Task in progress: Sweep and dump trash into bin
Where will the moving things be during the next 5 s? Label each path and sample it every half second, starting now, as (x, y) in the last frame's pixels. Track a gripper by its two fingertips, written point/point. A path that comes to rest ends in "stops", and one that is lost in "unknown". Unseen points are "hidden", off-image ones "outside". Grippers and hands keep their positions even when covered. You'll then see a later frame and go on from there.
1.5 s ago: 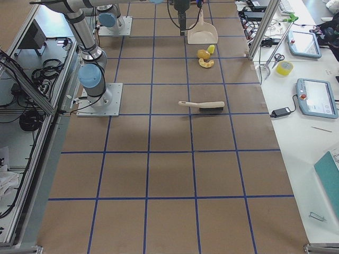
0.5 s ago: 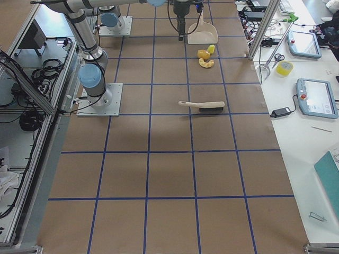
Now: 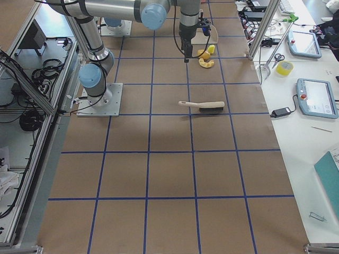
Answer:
beige hand brush with black bristles: (204, 106) (204, 106) (204, 106) (204, 106) (204, 106) (205, 105) (205, 104) (208, 97) (209, 84) (210, 73) (208, 67)
robot's left gripper: outside (203, 3)/(212, 7) (206, 9)/(216, 12) (203, 10)/(213, 14) (204, 11)/(215, 12) (203, 16)/(213, 15) (200, 16)/(210, 15) (198, 15)/(208, 15) (198, 16)/(207, 16) (200, 18)/(206, 18) (201, 18)/(205, 18)
robot's right gripper: (183, 50)/(186, 61) (187, 77)/(191, 89) (190, 94)/(193, 106) (189, 99)/(192, 111) (188, 100)/(191, 111) (187, 102)/(189, 110) (187, 105)/(188, 108) (192, 96)/(193, 100) (193, 81)/(193, 84) (195, 70)/(195, 73) (194, 65)/(194, 67)

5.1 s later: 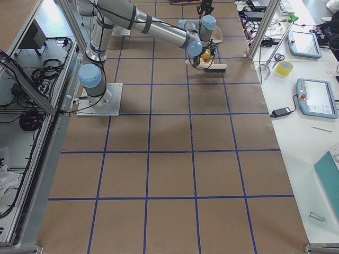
beige hand brush with black bristles: (208, 67) (207, 63) (206, 59) (206, 54) (207, 47) (206, 41) (203, 34) (201, 31) (201, 36) (207, 52) (213, 68)
beige dustpan: (207, 31) (206, 31) (205, 32) (204, 32) (203, 32) (203, 32) (203, 32) (203, 32) (202, 29) (200, 19) (198, 9)
curved croissant: (206, 60) (204, 57) (203, 53) (202, 49) (200, 43) (200, 41) (199, 40) (199, 39) (198, 35) (196, 23) (195, 11)
golden bread roll: (204, 54) (203, 52) (202, 49) (202, 45) (202, 38) (201, 37) (201, 36) (200, 35) (199, 32) (197, 20) (195, 8)
yellow sponge piece: hidden hidden (211, 49) (210, 45) (209, 39) (208, 38) (208, 37) (207, 37) (206, 34) (205, 23) (204, 11)
robot's left gripper: (201, 18)/(205, 18) (200, 18)/(204, 18) (200, 18)/(203, 18) (199, 18)/(203, 18) (199, 18)/(203, 18) (199, 18)/(203, 18) (199, 18)/(203, 18) (199, 18)/(203, 18) (199, 17)/(203, 18) (199, 15)/(203, 15) (197, 2)/(201, 2)
robot's right gripper: (194, 64)/(194, 67) (192, 62)/(192, 64) (191, 57)/(190, 59) (193, 48)/(192, 51) (194, 41)/(193, 44) (191, 34)/(190, 36) (189, 27)/(188, 30) (186, 23)/(185, 26) (187, 26)/(186, 28) (192, 40)/(191, 42) (196, 62)/(196, 66)

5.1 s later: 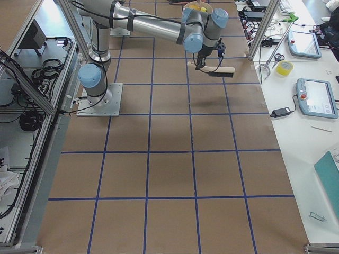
beige hand brush with black bristles: (213, 70) (213, 86) (213, 100) (210, 102) (208, 104) (206, 105) stops
robot's right gripper: (197, 66)/(197, 70) (198, 86)/(198, 89) (196, 97)/(196, 100) (192, 100)/(192, 104) (191, 101)/(191, 105) (190, 103)/(190, 106) (191, 100)/(192, 107) (193, 93)/(193, 105) (194, 76)/(195, 88) (198, 58)/(198, 69) (191, 47)/(191, 58)

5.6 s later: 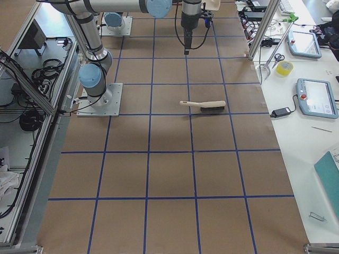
beige dustpan: (207, 2) (208, 15) (208, 24) (205, 28) (203, 30) stops
robot's left gripper: outside (207, 3)/(211, 3) (202, 12)/(206, 12) (201, 14)/(205, 14) (200, 16)/(204, 16) (200, 10)/(208, 12) outside outside outside outside outside
robot's right gripper: (186, 44)/(186, 55) (185, 43)/(186, 53) (182, 35)/(183, 45) (180, 30)/(182, 41) (179, 34)/(180, 45) (178, 34)/(180, 46) (178, 35)/(180, 46) (179, 35)/(180, 46) (179, 40)/(180, 51) stops

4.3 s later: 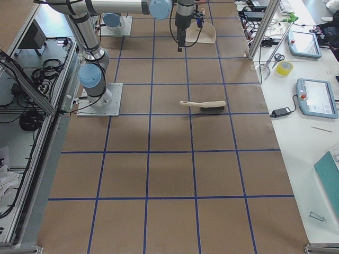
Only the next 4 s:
robot's left gripper: outside outside outside outside/(193, 3) outside/(189, 1) outside/(187, 1) outside outside outside/(177, 1)

